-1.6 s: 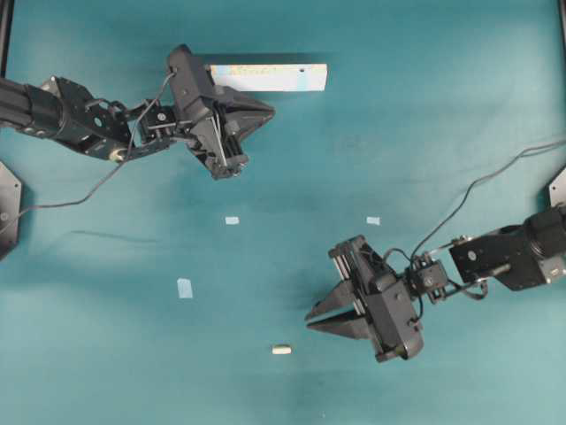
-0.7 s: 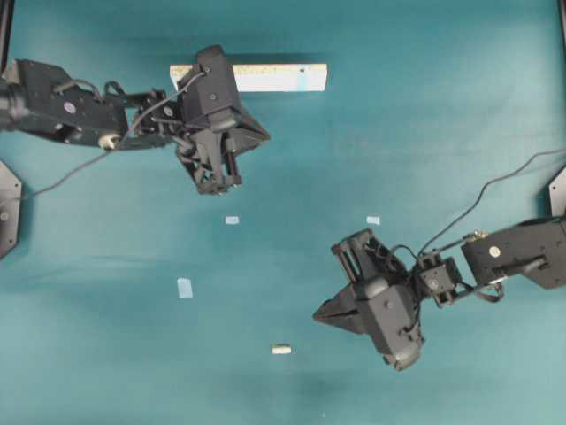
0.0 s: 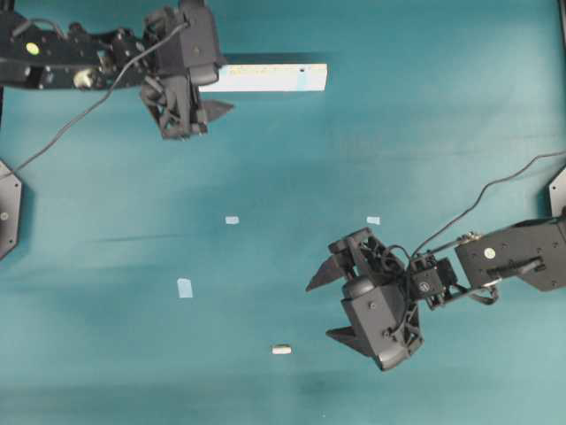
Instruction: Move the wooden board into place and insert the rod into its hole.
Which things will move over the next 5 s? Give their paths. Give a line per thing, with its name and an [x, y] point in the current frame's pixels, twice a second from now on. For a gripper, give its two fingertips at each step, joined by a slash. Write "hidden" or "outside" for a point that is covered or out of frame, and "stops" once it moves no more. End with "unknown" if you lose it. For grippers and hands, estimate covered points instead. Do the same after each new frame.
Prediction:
white wooden board with a hole: [249, 77] [249, 77] [249, 77] [248, 75] [263, 88] [290, 113] [309, 153] [312, 184] [309, 200] [309, 204] [308, 205]
robot's left gripper: [222, 47]/[232, 105] [219, 44]/[227, 99] [226, 43]/[235, 96] [231, 53]/[238, 91] [234, 66]/[237, 82] [271, 101]/[271, 118] [295, 166]/[295, 183] [292, 180]/[293, 197] [288, 195]/[289, 211] [290, 198]/[291, 214] [289, 191]/[292, 227]
robot's right gripper: [326, 351]/[301, 290] [325, 350]/[301, 290] [326, 350]/[302, 290] [329, 348]/[305, 288] [331, 346]/[307, 287] [335, 344]/[311, 285] stops

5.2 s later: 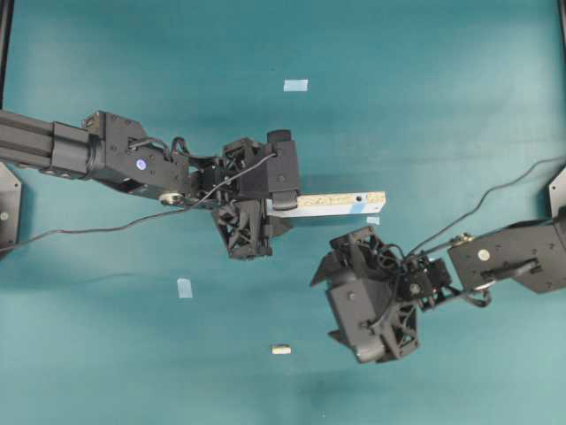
short wooden rod: [281, 350] hidden hidden hidden hidden hidden hidden hidden hidden hidden [292, 284]
robot's right gripper: [325, 346]/[306, 286] [281, 366]/[273, 310] [256, 375]/[257, 320] [258, 369]/[259, 326] [252, 370]/[253, 331] [254, 363]/[255, 335] [255, 361]/[257, 344] [255, 361]/[257, 346] [254, 353]/[255, 347] [245, 311]/[246, 304] [274, 297]/[274, 290]

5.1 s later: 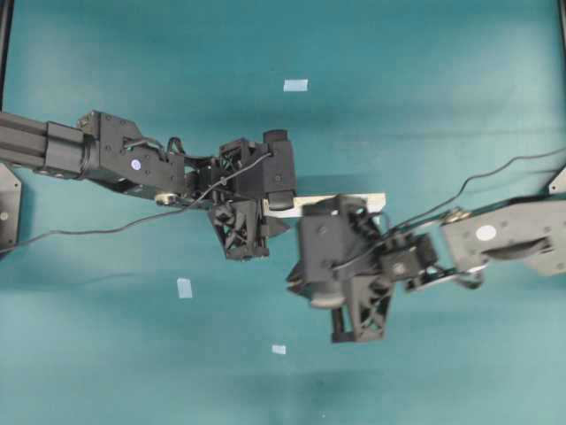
short wooden rod: [292, 284] [333, 229] [352, 195] [368, 169] [375, 171] [371, 187] [360, 192] [349, 198] [350, 199] [351, 200] [355, 201]
robot's right gripper: [281, 290]/[281, 282] [326, 233]/[326, 226] [348, 187]/[348, 180] [372, 168]/[371, 161] [373, 174]/[372, 167] [377, 191]/[376, 185] [364, 196]/[363, 190] [352, 204]/[351, 197] [355, 205]/[354, 199] [355, 208]/[354, 202] [359, 211]/[358, 205]

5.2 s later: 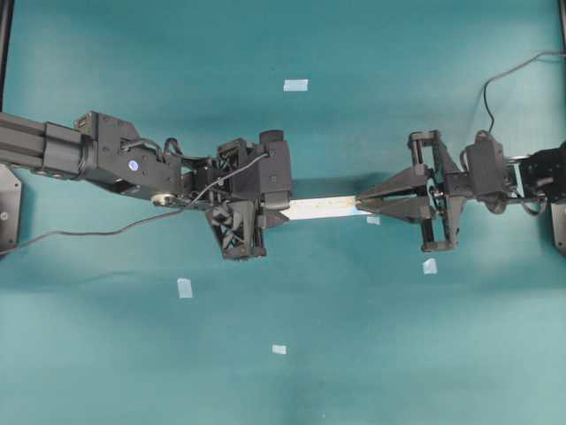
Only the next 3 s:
robot's right gripper: [363, 212]/[362, 206] [365, 208]/[364, 203] [365, 209]/[364, 203] [366, 207]/[366, 202] [364, 218]/[362, 181] [367, 209]/[366, 170] [377, 213]/[375, 172]

